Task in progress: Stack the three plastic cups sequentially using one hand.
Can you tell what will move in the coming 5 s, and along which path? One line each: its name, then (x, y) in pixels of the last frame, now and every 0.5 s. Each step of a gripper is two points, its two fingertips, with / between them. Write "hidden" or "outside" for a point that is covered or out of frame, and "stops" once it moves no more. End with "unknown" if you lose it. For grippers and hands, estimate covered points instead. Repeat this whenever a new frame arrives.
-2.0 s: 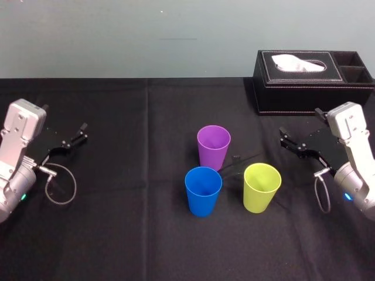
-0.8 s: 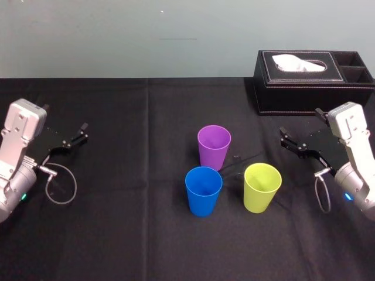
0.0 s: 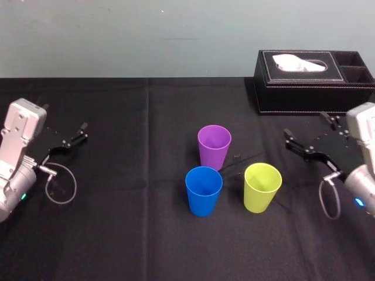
lime green plastic cup: (261, 187) (261, 187) (261, 187) (261, 187) (261, 187) (261, 187) (261, 187) (262, 187) (262, 186) (262, 186) (264, 177)
robot's right gripper: (287, 130)/(320, 115) (303, 144)/(333, 128) (300, 180)/(325, 156) (285, 207)/(306, 180) (273, 212)/(292, 184) (265, 207)/(284, 179) (251, 201)/(270, 174) (245, 196)/(265, 171) (248, 193)/(263, 173) (248, 192)/(262, 173) (248, 190)/(263, 170)

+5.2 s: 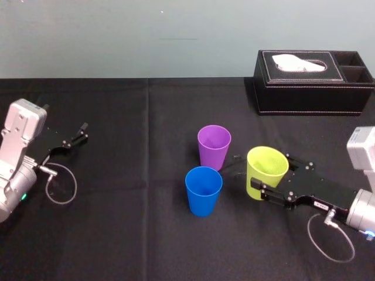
lime green plastic cup: (265, 172) (267, 137) (240, 118) (226, 118) (214, 119) (214, 122) (214, 127) (214, 134) (214, 143) stops
robot's right gripper: (250, 180)/(266, 160) (251, 143)/(268, 125) (226, 124)/(244, 106) (208, 123)/(225, 105) (203, 125)/(219, 107) (202, 128)/(219, 111) (202, 132)/(218, 115) (201, 134)/(220, 113) (201, 135)/(222, 111) (201, 135)/(223, 111) (221, 145)/(240, 119)

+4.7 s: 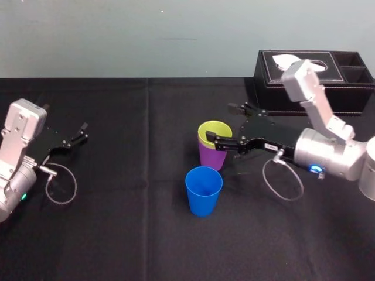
robot's right gripper: (206, 134)/(227, 109) (228, 160)/(245, 133) (228, 198)/(243, 167) (221, 208)/(234, 176) (214, 211)/(226, 180) (206, 209)/(218, 178) (196, 204)/(208, 174) (190, 203)/(203, 173) (191, 203)/(203, 173) (192, 199)/(201, 176) (192, 198)/(201, 177)

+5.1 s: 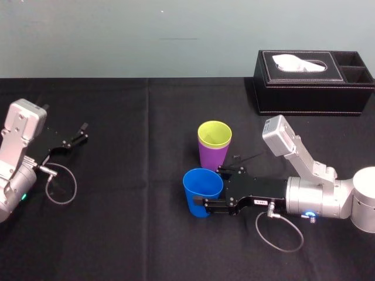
blue plastic cup: (203, 192) (203, 192) (209, 174) (222, 136) (223, 117) (220, 114) (217, 113) (217, 115) (217, 119) (215, 130) (214, 139)
robot's right gripper: (192, 198)/(201, 177) (192, 198)/(201, 176) (198, 178)/(210, 157) (211, 136)/(225, 118) (209, 117)/(225, 100) (209, 112)/(224, 96) (205, 115)/(220, 99) (204, 118)/(219, 102) (204, 118)/(219, 102) (202, 121)/(222, 99) (202, 121)/(222, 99)

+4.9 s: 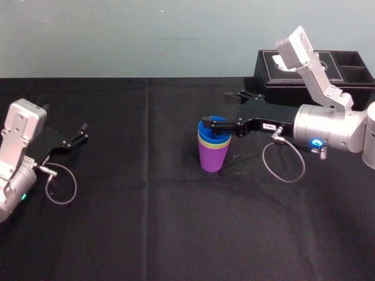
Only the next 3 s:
robot's right gripper: (202, 121)/(222, 99) (202, 121)/(223, 99) (209, 107)/(232, 86) (259, 87)/(285, 71) (290, 97)/(318, 85) (291, 105)/(318, 94) (290, 105)/(318, 93)

